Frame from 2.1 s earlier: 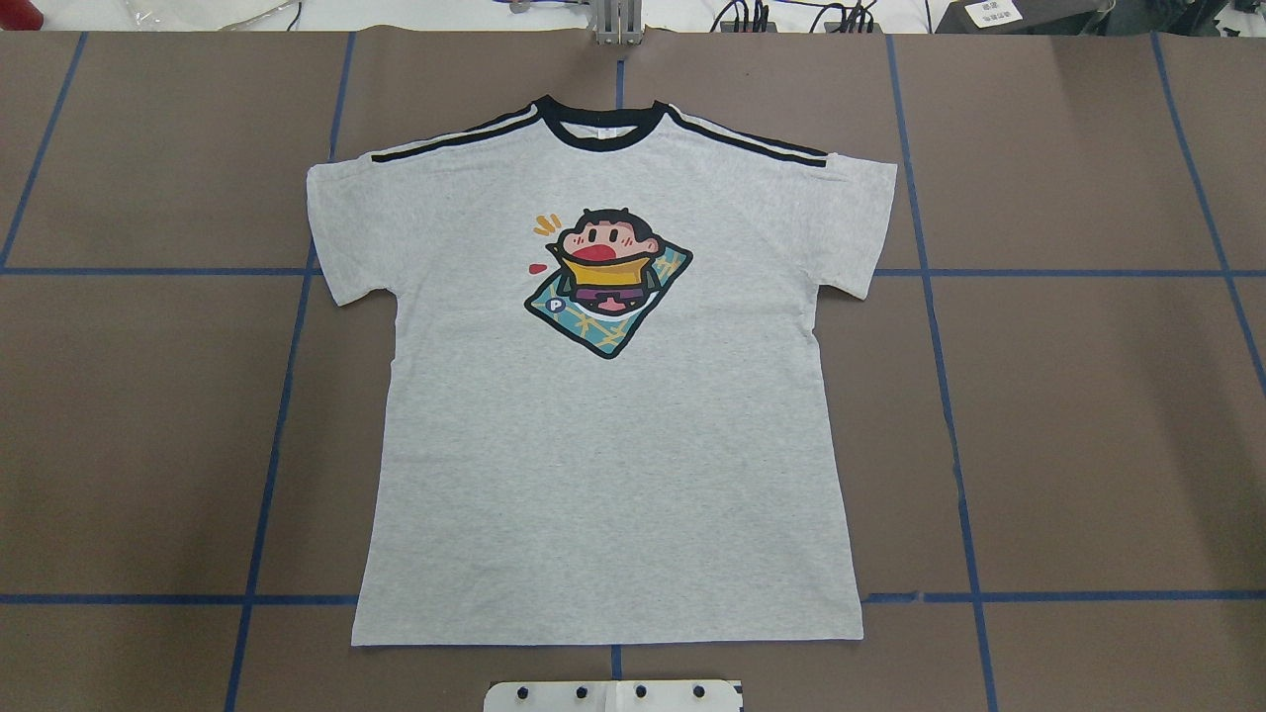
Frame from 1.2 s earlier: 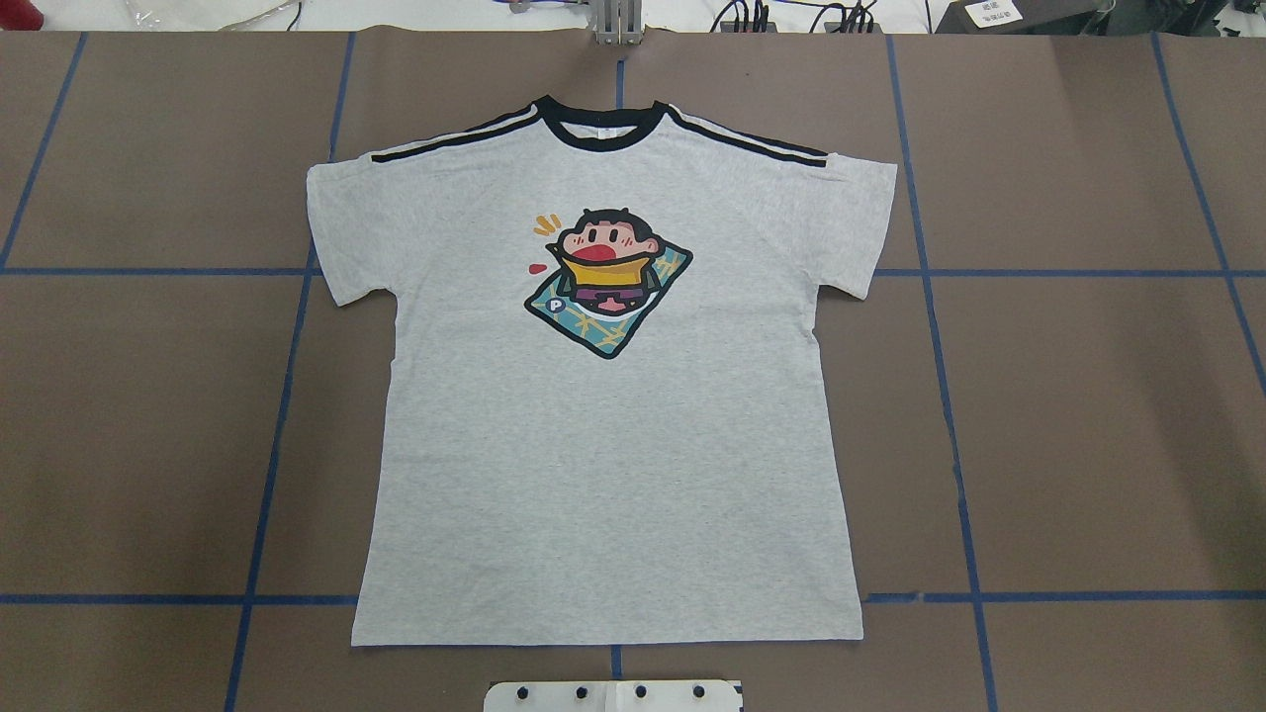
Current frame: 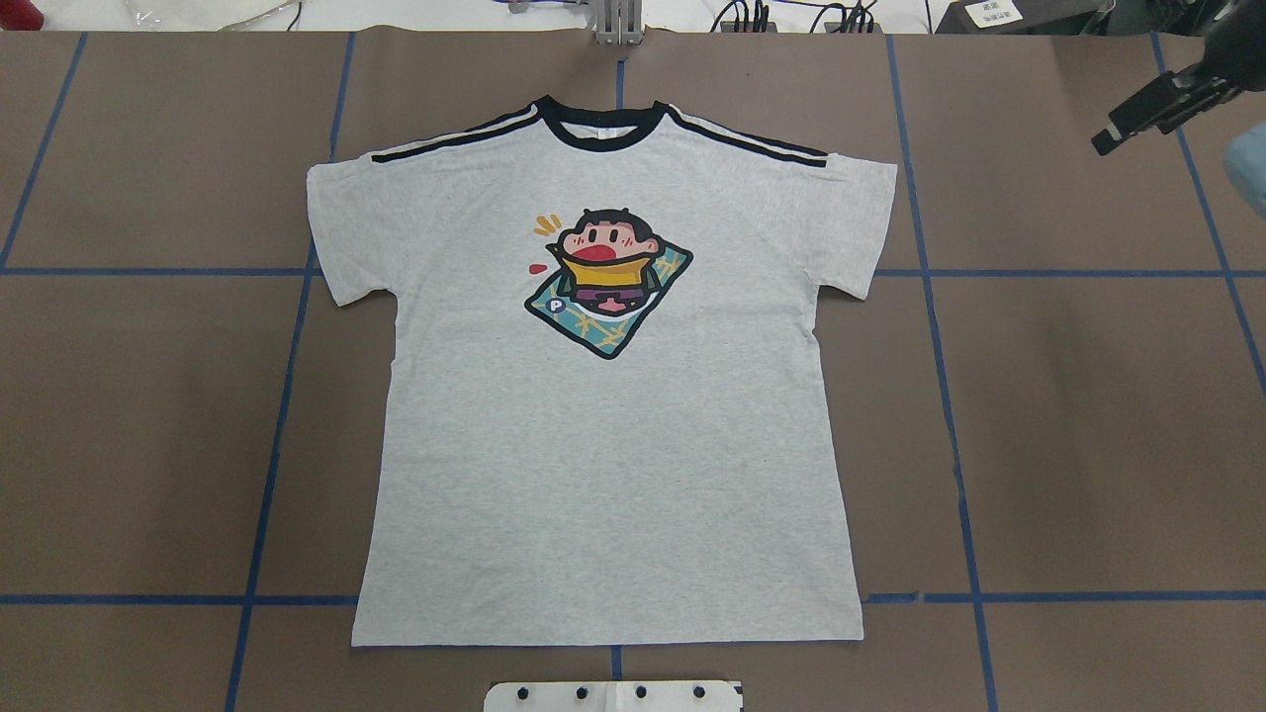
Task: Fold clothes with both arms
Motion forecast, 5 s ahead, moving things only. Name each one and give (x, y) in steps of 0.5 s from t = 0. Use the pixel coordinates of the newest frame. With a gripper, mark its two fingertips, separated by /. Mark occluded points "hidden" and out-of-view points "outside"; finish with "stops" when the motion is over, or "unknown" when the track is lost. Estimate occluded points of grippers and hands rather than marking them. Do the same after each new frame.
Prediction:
robot's right gripper: (1097, 149)/(1155, 129) (931, 131)/(990, 115) (877, 153)/(935, 139) (859, 177)/(914, 162) (863, 180)/(910, 168) (870, 175)/(892, 169) (872, 163)/(873, 162) (828, 142)/(828, 142) (733, 133)/(733, 133) (694, 155)/(694, 155) (683, 158)/(700, 155)

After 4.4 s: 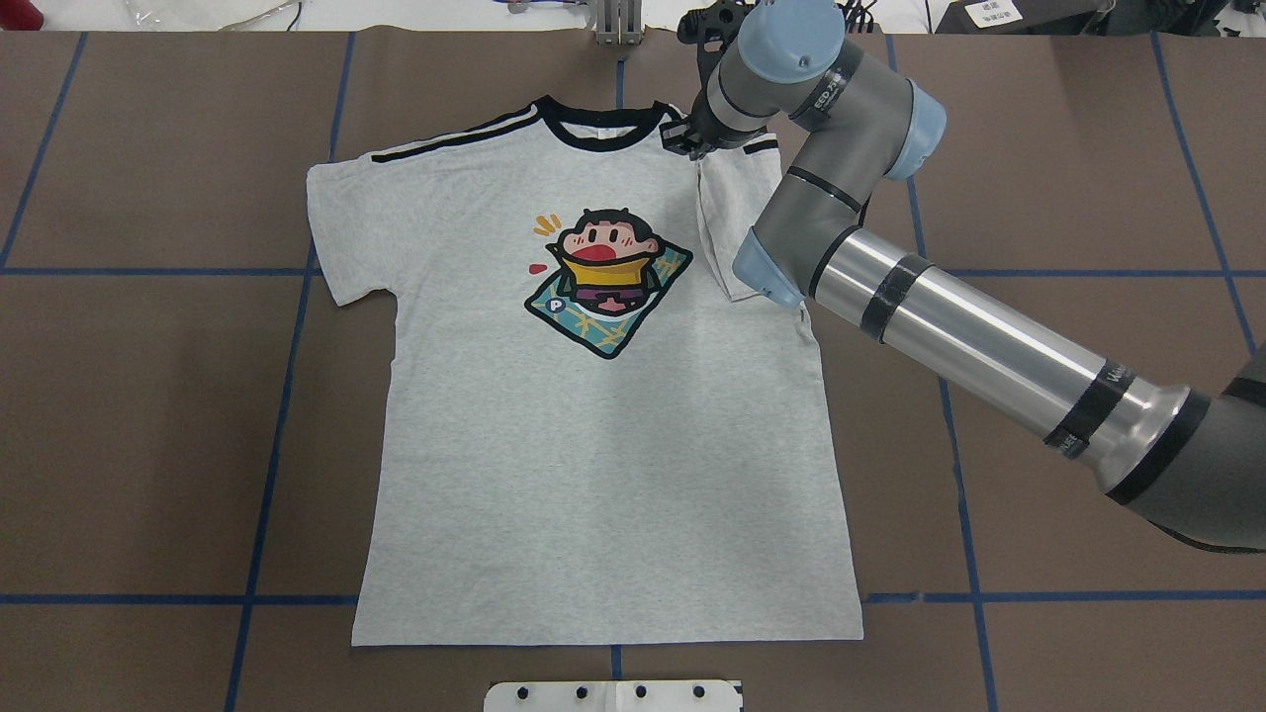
robot's left gripper: outside outside outside (49, 84)/(118, 84) (240, 134)/(302, 124) (285, 167)/(344, 156) (284, 179)/(341, 169) (292, 179)/(340, 173) stops
robot's right gripper: (695, 153)/(696, 153) (687, 158)/(698, 156) (663, 144)/(721, 137) (685, 150)/(757, 148) (712, 161)/(789, 160) (750, 172)/(831, 173) (764, 180)/(846, 181) stops

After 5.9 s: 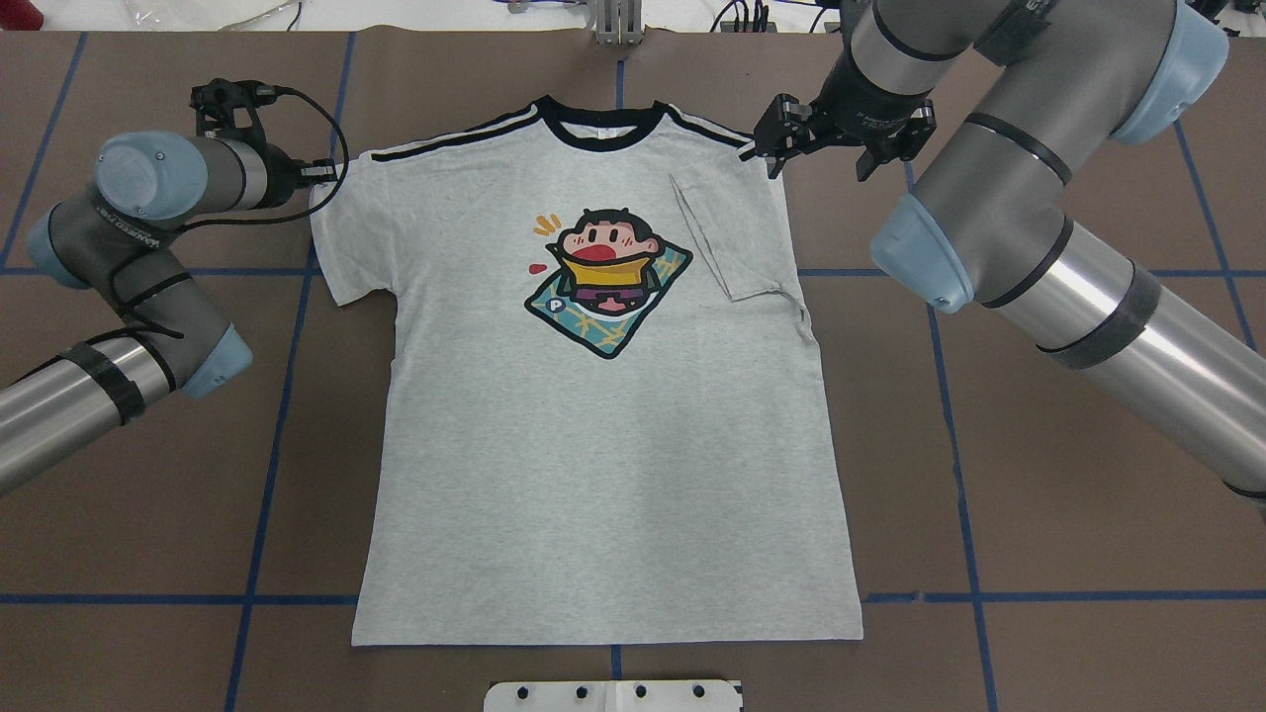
robot's left gripper: (322, 176)/(323, 176) (342, 157)/(344, 157) (436, 142)/(438, 141) (498, 169)/(500, 169) (513, 172)/(515, 171) (507, 170)/(518, 167) (478, 186)/(533, 168) (393, 247)/(462, 232) (296, 345)/(368, 332) (302, 436)/(372, 420) (298, 472)/(369, 454)
robot's right gripper: (773, 172)/(855, 174) (777, 171)/(859, 173) (786, 167)/(868, 170) (795, 169)/(876, 171) (797, 169)/(879, 171) (797, 168)/(878, 171) (800, 177)/(882, 181) (818, 291)/(900, 294) (845, 431)/(924, 436) (832, 545)/(910, 551) (815, 603)/(893, 606)

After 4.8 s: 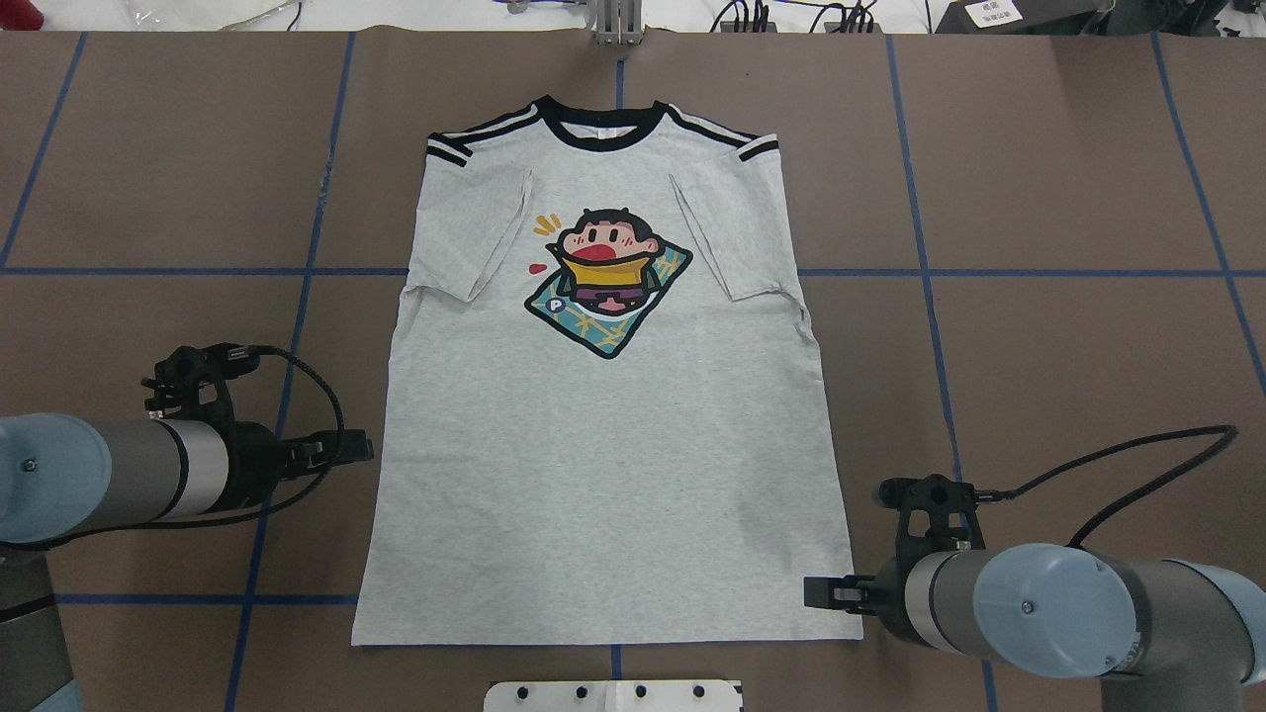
robot's left gripper: (299, 466)/(370, 448) (298, 474)/(369, 456) (297, 474)/(368, 456) (296, 474)/(368, 455) (298, 473)/(369, 455) (296, 473)/(368, 454) (293, 485)/(366, 465) (310, 584)/(383, 558) (318, 638)/(388, 613) (324, 639)/(393, 616) (328, 637)/(396, 617)
robot's right gripper: (819, 588)/(897, 593) (812, 609)/(888, 612) (811, 610)/(879, 612) (819, 609)/(871, 611) (822, 609)/(872, 611) (838, 611)/(852, 611) (841, 609)/(843, 609) (838, 600)/(839, 600) stops

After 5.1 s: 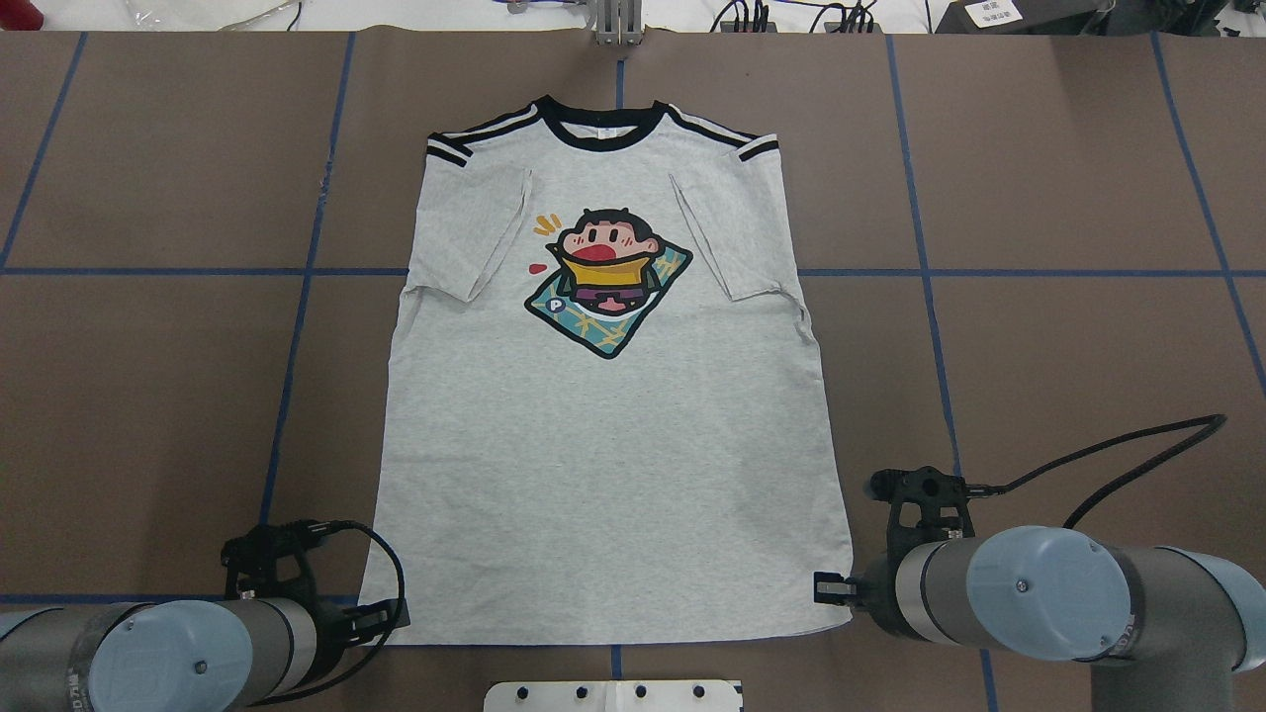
grey printed T-shirt: (607, 388) (607, 388) (604, 389) (601, 390) (605, 386) (615, 421) (626, 461) (630, 477) (624, 453) (621, 413) (618, 374)
robot's left gripper: (329, 636)/(396, 616) (338, 634)/(399, 616) (352, 629)/(390, 618) (373, 621)/(375, 620) (378, 621)/(380, 620) (388, 634)/(390, 633) outside outside (370, 598)/(373, 597) (388, 480)/(390, 479) (380, 381)/(382, 381)
robot's right gripper: (840, 592)/(842, 592) (842, 590)/(843, 590) (842, 588)/(843, 588) (843, 586)/(845, 586) (855, 572)/(857, 572) (884, 602)/(886, 602) (930, 693)/(932, 694) (937, 681)/(939, 682) (872, 517)/(874, 518) (859, 390)/(861, 390) (835, 310)/(837, 311)

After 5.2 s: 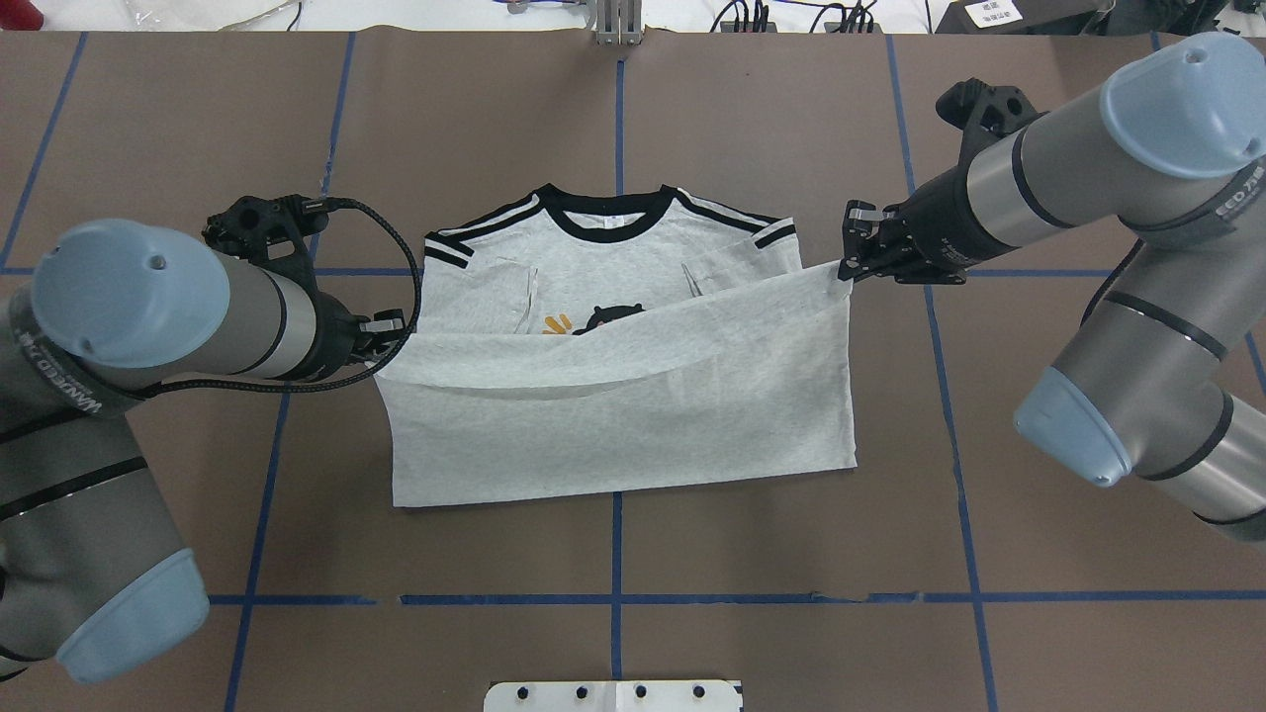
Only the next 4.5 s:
robot's left gripper: (377, 353)/(379, 352) (375, 301)/(377, 301) (378, 266)/(380, 265) (396, 243)/(398, 242) (411, 233)/(413, 232) (401, 236)/(420, 231) (361, 241)/(430, 222) (344, 245)/(418, 224) stops
robot's right gripper: (842, 274)/(844, 275) (841, 220)/(843, 221) (833, 205)/(835, 206) (818, 194)/(820, 195) (814, 196)/(816, 196) (798, 196)/(809, 200) (778, 203)/(831, 225) (793, 316)/(860, 337) (796, 381)/(861, 395) (793, 392)/(851, 404)

